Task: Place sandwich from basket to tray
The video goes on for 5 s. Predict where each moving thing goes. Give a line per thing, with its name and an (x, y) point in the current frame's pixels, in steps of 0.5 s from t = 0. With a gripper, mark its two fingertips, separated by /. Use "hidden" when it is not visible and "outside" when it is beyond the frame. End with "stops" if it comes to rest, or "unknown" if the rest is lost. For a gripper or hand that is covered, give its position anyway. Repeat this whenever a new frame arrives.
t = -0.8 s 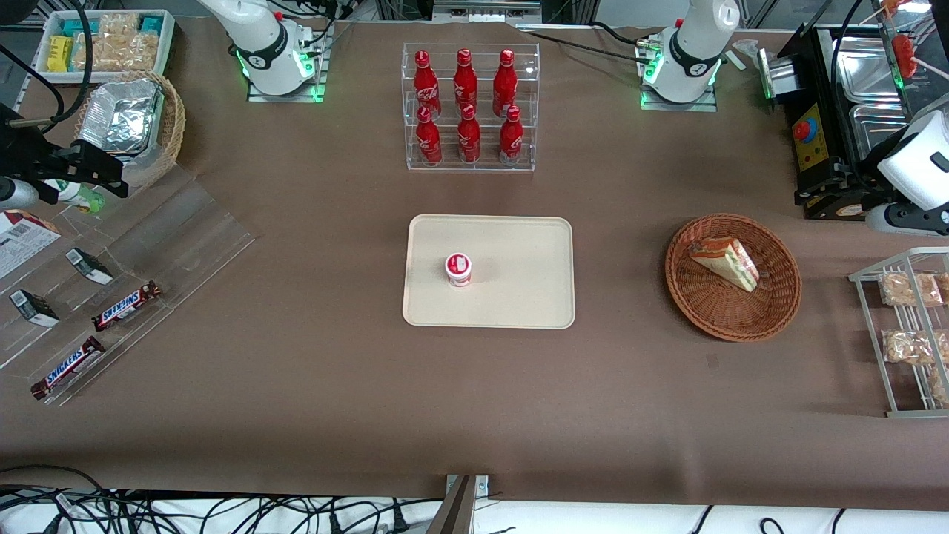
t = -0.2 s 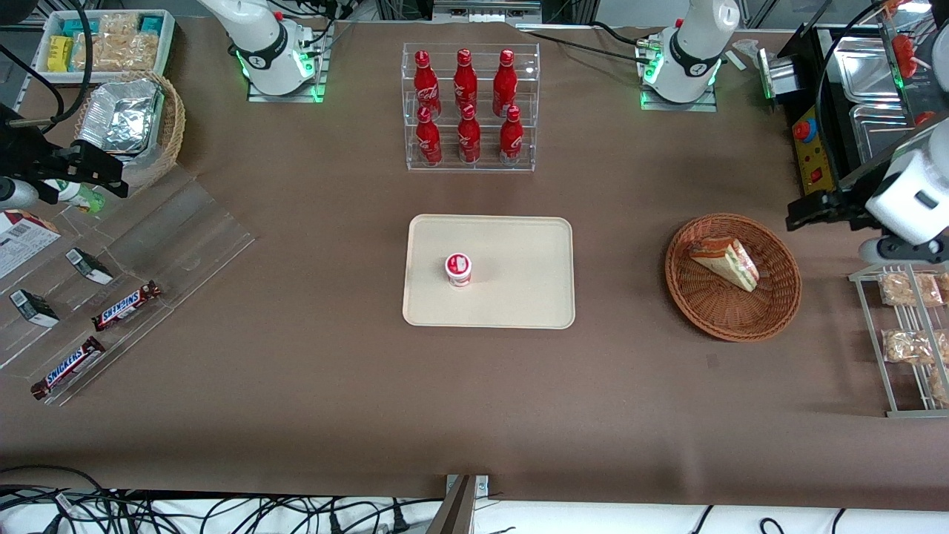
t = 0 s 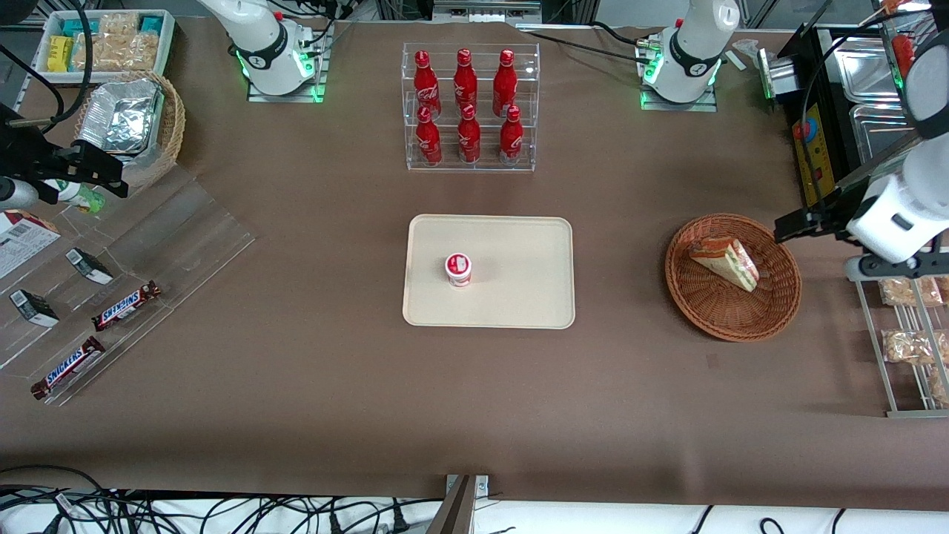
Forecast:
wrapped triangular sandwich: (728, 263) (728, 263) (728, 263) (728, 263) (728, 263) (728, 263) (729, 264) (737, 266) (771, 260) (771, 258) (717, 255)
gripper: (777, 238)/(832, 235) (748, 263)/(793, 247) (733, 271)/(768, 247) (729, 269)/(757, 242) (728, 267)/(751, 238) (717, 267)/(738, 238) (717, 265)/(729, 248) (727, 264)/(733, 255) (775, 256)/(781, 250) (779, 248)/(787, 244) (715, 240)/(725, 238)

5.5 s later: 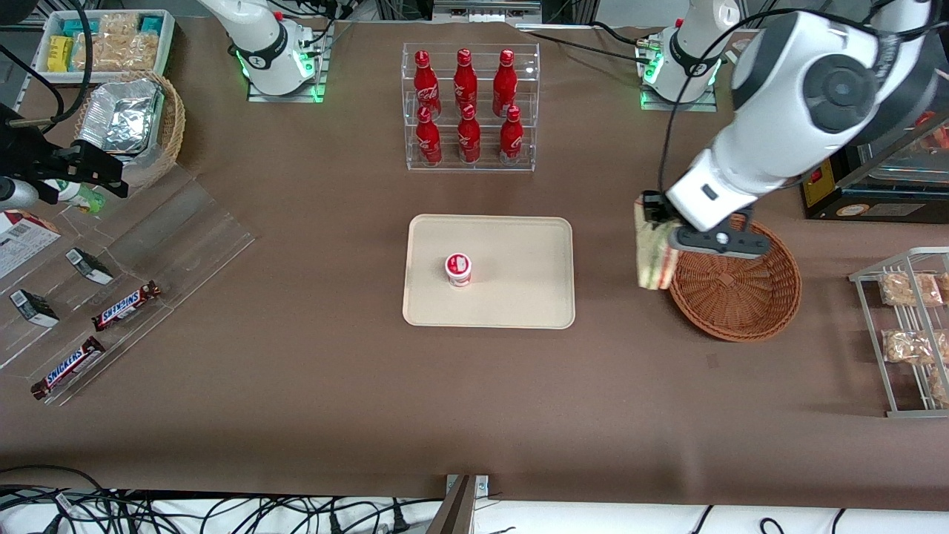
wrapped triangular sandwich: (655, 246) (585, 257) (564, 261) (542, 266) stops
gripper: (654, 226)/(664, 227) (580, 236)/(589, 238) (546, 249)/(555, 250) (533, 251)/(541, 251) (530, 253)/(537, 254) (522, 260)/(556, 259) (554, 278)/(600, 269) (610, 291)/(656, 274) (687, 273)/(737, 260) (739, 251)/(790, 244) (801, 199)/(862, 203)

